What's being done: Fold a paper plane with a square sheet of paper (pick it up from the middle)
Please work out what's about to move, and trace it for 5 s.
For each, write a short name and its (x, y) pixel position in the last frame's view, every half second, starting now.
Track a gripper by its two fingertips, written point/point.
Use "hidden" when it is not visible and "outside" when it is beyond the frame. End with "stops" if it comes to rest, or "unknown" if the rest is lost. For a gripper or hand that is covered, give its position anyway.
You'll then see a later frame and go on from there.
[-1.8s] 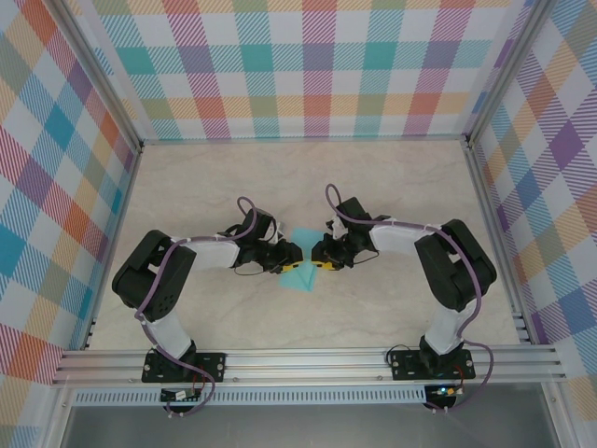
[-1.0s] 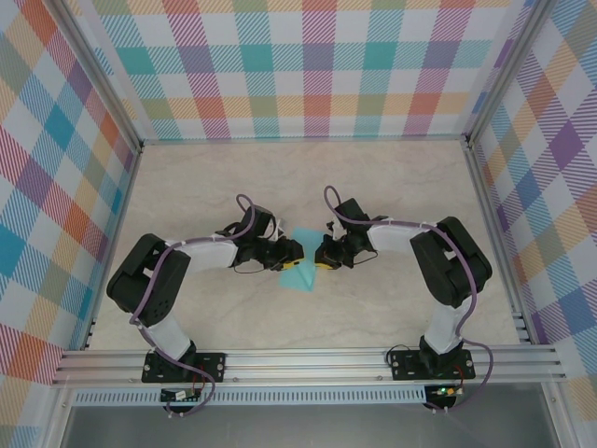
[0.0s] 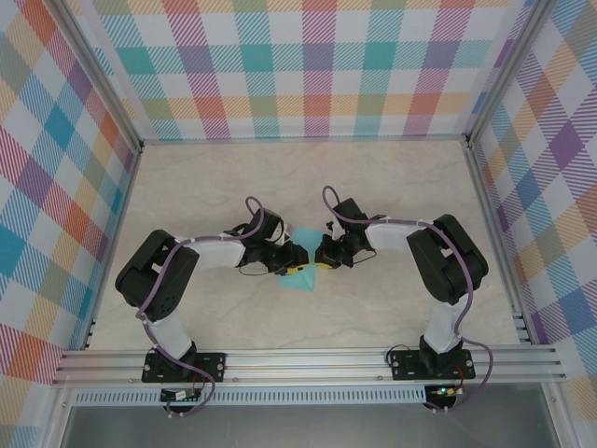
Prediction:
robot's left gripper: (303, 268)/(310, 264) (303, 269)/(310, 265) (303, 270)/(309, 267) (302, 271)/(309, 267) (301, 271)/(307, 268) (301, 271)/(306, 269) (295, 262)/(299, 260) (296, 265)/(301, 263) (293, 262)/(297, 260) (290, 255)/(294, 253) (285, 248)/(290, 246)

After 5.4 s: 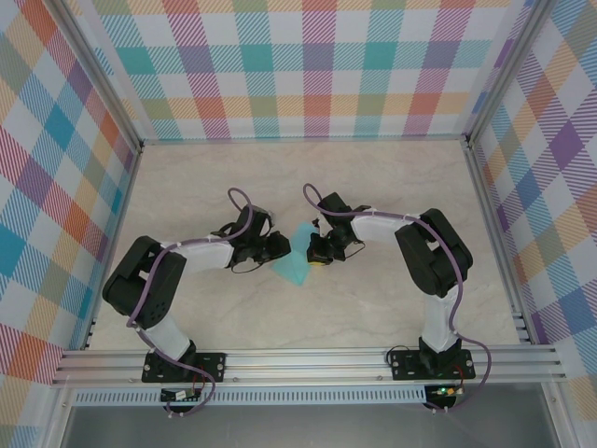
robot's right gripper: (312, 265)/(312, 265) (312, 266)/(312, 266) (312, 266)/(312, 266) (312, 265)/(312, 265) (312, 265)/(312, 265) (313, 262)/(314, 262) (299, 268)/(300, 268) (296, 276)/(297, 276) (298, 277)/(298, 277) (301, 281)/(302, 281) (298, 276)/(299, 276)

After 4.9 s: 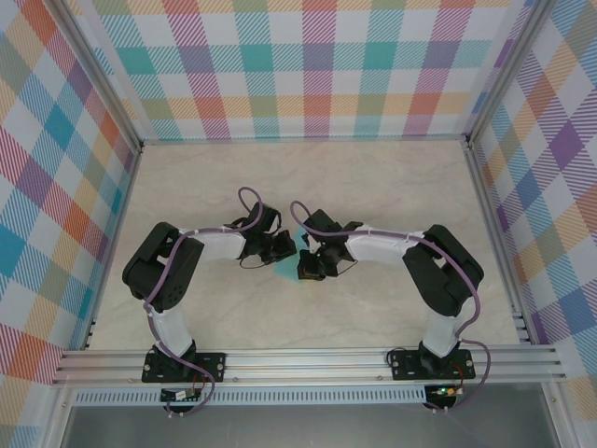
robot's left gripper: (294, 254)/(295, 253) (294, 254)/(294, 253) (294, 254)/(294, 253) (294, 254)/(294, 253) (294, 254)/(294, 253) (294, 254)/(294, 253) (288, 261)/(289, 261) (286, 264)/(287, 263) stops

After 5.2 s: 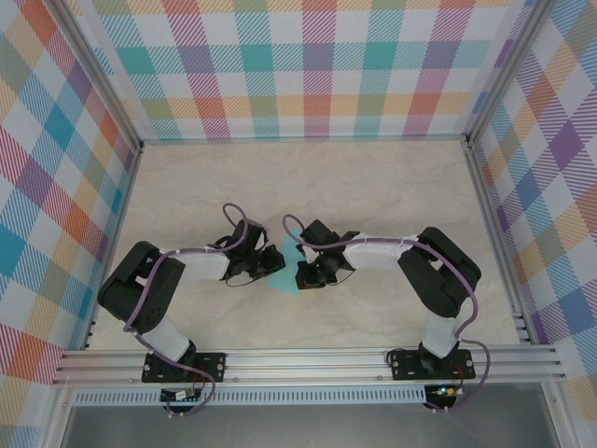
robot's right gripper: (300, 287)/(301, 287) (295, 278)/(297, 278) (287, 271)/(288, 271) (288, 273)/(289, 273) (285, 277)/(287, 277) (291, 287)/(292, 287) (291, 287)/(293, 287) (291, 286)/(293, 286) (293, 290)/(294, 290) (293, 290)/(294, 290) (296, 291)/(302, 291)

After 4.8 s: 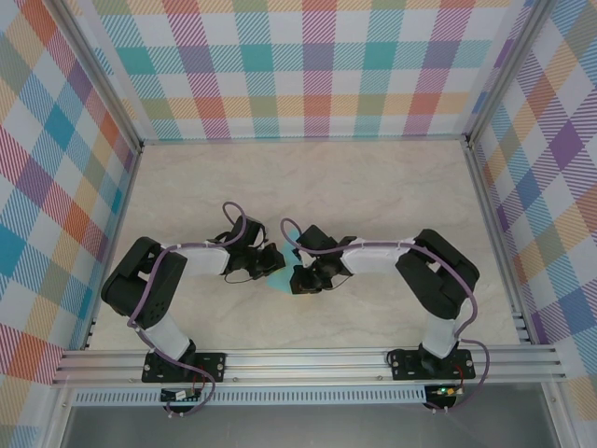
light blue paper sheet: (289, 261) (291, 261) (292, 261) (292, 261) (293, 259) (293, 260) (291, 252) (257, 234) (262, 242) (286, 245) (287, 246)
robot's left gripper: (283, 266)/(284, 266) (279, 262)/(284, 260) (276, 262)/(281, 259) (280, 263)/(285, 259) (281, 266)/(288, 262) (287, 265)/(290, 262) (284, 252)/(284, 252) (263, 225)/(263, 225) (281, 244)/(281, 244) (292, 251)/(302, 256) (293, 240)/(317, 240)
robot's right gripper: (293, 293)/(296, 292) (303, 266)/(313, 268) (302, 268)/(311, 270) (302, 267)/(303, 267) (304, 265)/(305, 266) (304, 266)/(307, 267) (313, 249)/(334, 252) (343, 241)/(376, 248) (376, 253)/(408, 268) (384, 253)/(415, 271) (369, 245)/(399, 261)

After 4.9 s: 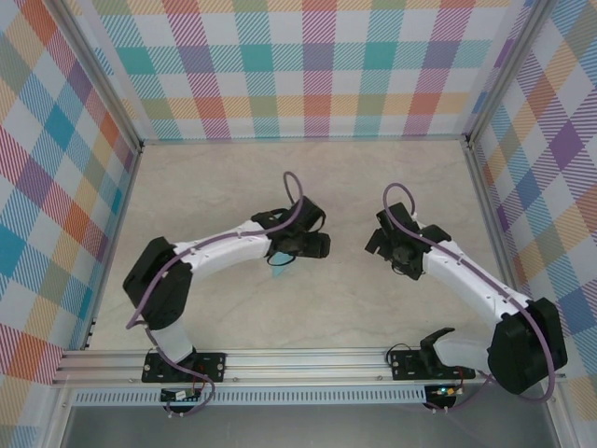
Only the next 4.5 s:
light blue paper sheet: (286, 245) (287, 246) (289, 247) (294, 253) (301, 258) stops
robot's left gripper: (302, 245)/(323, 247) (240, 250)/(267, 237) (219, 267)/(244, 249) (221, 267)/(246, 249) (248, 261)/(265, 250) (287, 257)/(296, 252) (289, 256)/(297, 252) (292, 261)/(298, 257) (292, 264)/(299, 261) (288, 254)/(295, 251)
robot's right gripper: (377, 247)/(407, 264) (306, 228)/(334, 234) (260, 235)/(284, 238) (270, 251)/(294, 252) (286, 257)/(310, 259) (316, 266)/(335, 274) (314, 277)/(326, 283) (321, 282)/(322, 282) (314, 275)/(315, 275) (303, 268)/(304, 269)

